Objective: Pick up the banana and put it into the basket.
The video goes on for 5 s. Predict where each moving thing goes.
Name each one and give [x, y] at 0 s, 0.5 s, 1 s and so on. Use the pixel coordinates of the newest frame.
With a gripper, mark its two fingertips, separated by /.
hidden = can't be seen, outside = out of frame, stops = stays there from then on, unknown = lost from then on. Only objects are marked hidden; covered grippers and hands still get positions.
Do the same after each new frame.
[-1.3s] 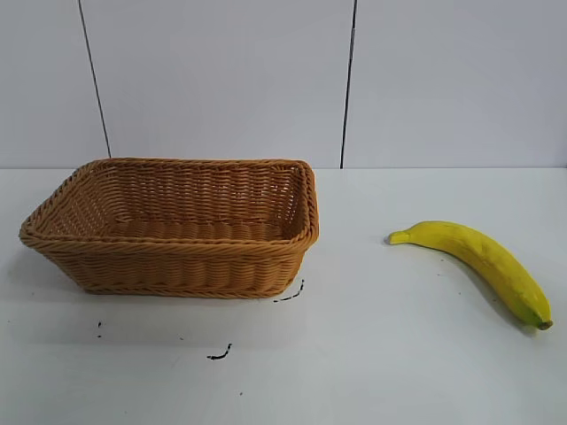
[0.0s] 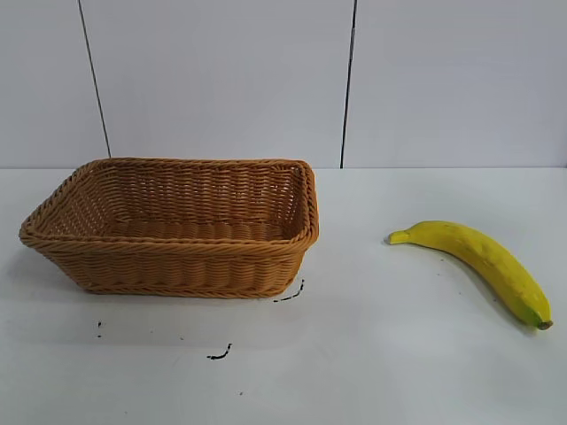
yellow banana: [485, 262] [485, 262] [485, 262] [485, 262] [486, 261] [497, 220] [486, 118] [357, 56] [214, 86] [179, 141] [185, 214]
robot's right gripper: outside outside [509, 168]/[558, 162] [473, 265]/[519, 261] [471, 265]/[509, 262] [495, 255]/[514, 252] [493, 105]/[513, 103] [365, 56]/[382, 48] [205, 93]/[222, 82] [188, 166]/[203, 154] [183, 174]/[209, 153]

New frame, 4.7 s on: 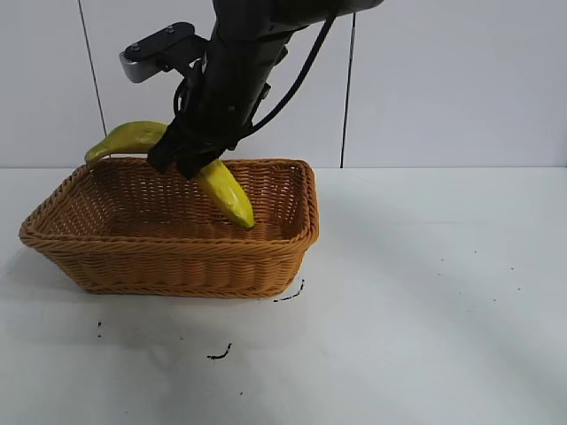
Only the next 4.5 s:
yellow banana: [181, 163] [186, 216] [189, 221] stops
robot's right gripper: [188, 169]/[203, 158] [177, 163]/[211, 137] [246, 115]/[288, 103] [392, 101]/[435, 97] [492, 117]/[542, 117] [556, 105]/outside outside outside stops

